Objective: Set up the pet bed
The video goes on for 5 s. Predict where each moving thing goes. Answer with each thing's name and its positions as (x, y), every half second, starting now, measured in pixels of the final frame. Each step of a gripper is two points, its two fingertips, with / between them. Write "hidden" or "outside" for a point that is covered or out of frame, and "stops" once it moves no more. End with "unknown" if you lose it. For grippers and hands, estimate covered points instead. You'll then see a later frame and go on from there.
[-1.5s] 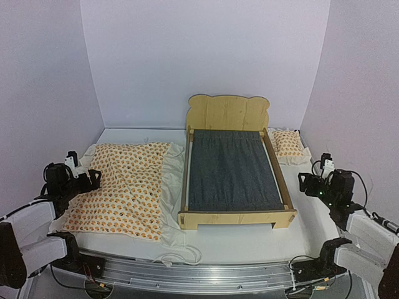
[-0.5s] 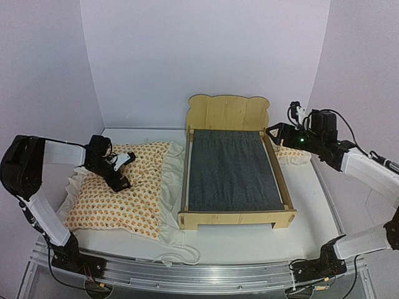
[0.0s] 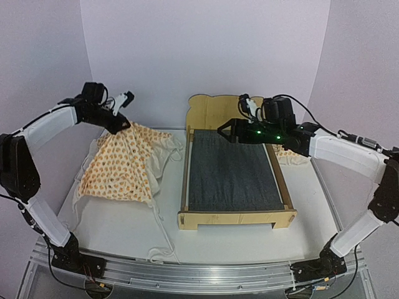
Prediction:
large orange-patterned cushion with ruffles and ties: (128, 163) (137, 150) (147, 137) (175, 135) (203, 134) (211, 159) (212, 164) (212, 164) (210, 159) (223, 144) (255, 123)
robot's left gripper: (130, 126)/(130, 126) (150, 89)/(150, 89) (161, 77)/(161, 77) (168, 46)/(168, 46) (212, 92)/(212, 92) (216, 121)/(217, 122) (187, 98)/(196, 110) (166, 183)/(169, 202) (176, 190)/(179, 202) (188, 160)/(188, 160) (192, 134)/(192, 134)
robot's right gripper: (219, 131)/(234, 132) (162, 125)/(178, 131) (170, 118)/(170, 118) (198, 76)/(198, 76) (248, 105)/(248, 105) (254, 128)/(256, 129) (264, 138)/(283, 144) (229, 193)/(249, 194) (230, 183)/(231, 183) (226, 141)/(226, 141) (243, 98)/(243, 98)

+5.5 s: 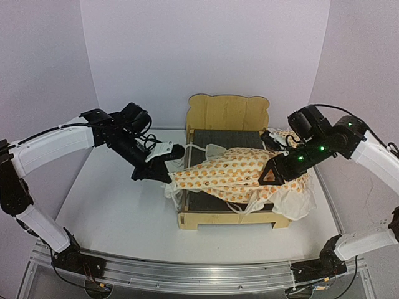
large orange-patterned cushion with ruffles and ties: (251, 178) (243, 194) (243, 193) (243, 192) (237, 179) (229, 164) (227, 164) (227, 164) (228, 165) stops
robot's left gripper: (171, 180)/(171, 181) (185, 153)/(173, 176) (213, 145)/(226, 156) (228, 157)/(229, 157) (207, 106)/(207, 106) (197, 121)/(197, 121) (183, 113)/(194, 126) (186, 166)/(189, 183) (184, 170)/(185, 188) (178, 182)/(178, 198) (157, 214)/(157, 224)
robot's right gripper: (259, 181)/(271, 177) (290, 149)/(311, 160) (287, 167)/(303, 182) (287, 166)/(287, 166) (268, 114)/(268, 114) (259, 121)/(262, 122) (271, 135)/(290, 141) (269, 186)/(283, 189) (283, 177)/(283, 177) (285, 170)/(300, 173) (222, 162)/(238, 160)

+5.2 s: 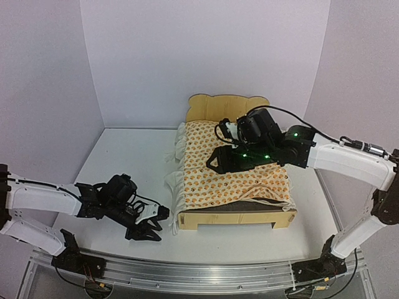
large orange-patterned cushion with ruffles and ties: (231, 165) (231, 165) (231, 165) (231, 165) (216, 173) (185, 181) (167, 172) (167, 172) (167, 172) (166, 171) (161, 168)
wooden pet bed frame: (234, 165) (234, 165) (234, 165) (234, 165) (218, 170) (184, 174) (161, 168) stops
robot's left gripper: (161, 229)/(160, 238) (176, 219)/(175, 231) (167, 187)/(166, 206) (168, 166)/(170, 185) (156, 126)/(164, 142) (150, 122)/(161, 136) (150, 132)/(158, 148) (200, 176)/(196, 199) (221, 203)/(220, 207) (220, 188)/(220, 189) (206, 151)/(206, 151)
robot's right gripper: (207, 165)/(221, 164) (200, 192)/(219, 186) (264, 186)/(287, 197) (262, 203)/(282, 216) (277, 211)/(279, 213) (266, 183)/(268, 184) (223, 148)/(233, 149) (239, 138)/(258, 142) (253, 190)/(269, 197) (229, 220)/(242, 220) (213, 215)/(222, 214)

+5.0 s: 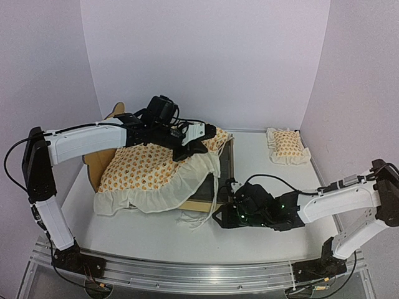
robot's left gripper: (206, 151)/(206, 151) (200, 141)/(200, 141) (200, 141)/(200, 141) (200, 141)/(200, 142) (196, 141)/(197, 144) (181, 145)/(182, 157) (191, 155)/(195, 164) (198, 162)/(198, 162) (196, 159)/(196, 160) stops
robot's right gripper: (213, 215)/(222, 214) (216, 165)/(226, 166) (209, 181)/(218, 182) (207, 182)/(213, 181) (206, 174)/(206, 174) (198, 147)/(198, 147) (197, 149)/(197, 149) (197, 148)/(197, 148) (199, 147)/(207, 151) (198, 170)/(203, 170) (190, 172)/(194, 171)

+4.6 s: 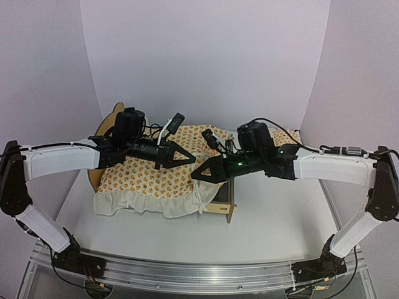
robot's left gripper: (195, 159)/(195, 159) (195, 161)/(195, 161) (195, 162)/(195, 162) (194, 161)/(194, 161) (193, 162)/(193, 162) (187, 170)/(187, 170) (199, 188)/(198, 198) (197, 195)/(194, 208) (204, 168)/(204, 183) (211, 187)/(211, 193) (199, 166)/(199, 166)
robot's right gripper: (192, 175)/(197, 174) (193, 173)/(198, 172) (194, 169)/(197, 168) (194, 169)/(194, 168) (198, 167)/(198, 167) (220, 163)/(220, 163) (228, 161)/(229, 161) (217, 158)/(218, 158) (219, 154)/(219, 153) (219, 154)/(220, 154) (215, 150)/(215, 150)

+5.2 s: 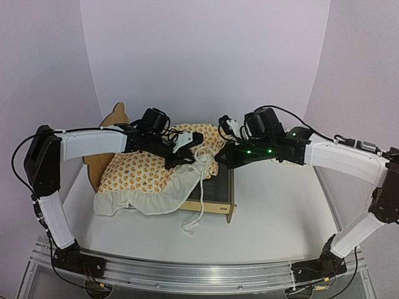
robot's left gripper: (196, 161)/(196, 161) (195, 166)/(195, 166) (195, 166)/(195, 166) (193, 167)/(193, 167) (193, 167)/(193, 167) (193, 167)/(193, 167) (192, 168)/(192, 168) (192, 167)/(192, 167) (192, 175)/(190, 186) (187, 183)/(181, 198) (183, 202)/(178, 213)
robot's right gripper: (216, 159)/(216, 159) (231, 164)/(231, 164) (220, 167)/(221, 167) (215, 171)/(215, 171) (212, 198)/(213, 198) (210, 187)/(211, 187) (207, 205)/(208, 205) (202, 195)/(213, 193) (218, 182)/(233, 180) (205, 208)/(222, 206) (204, 215)/(220, 215)

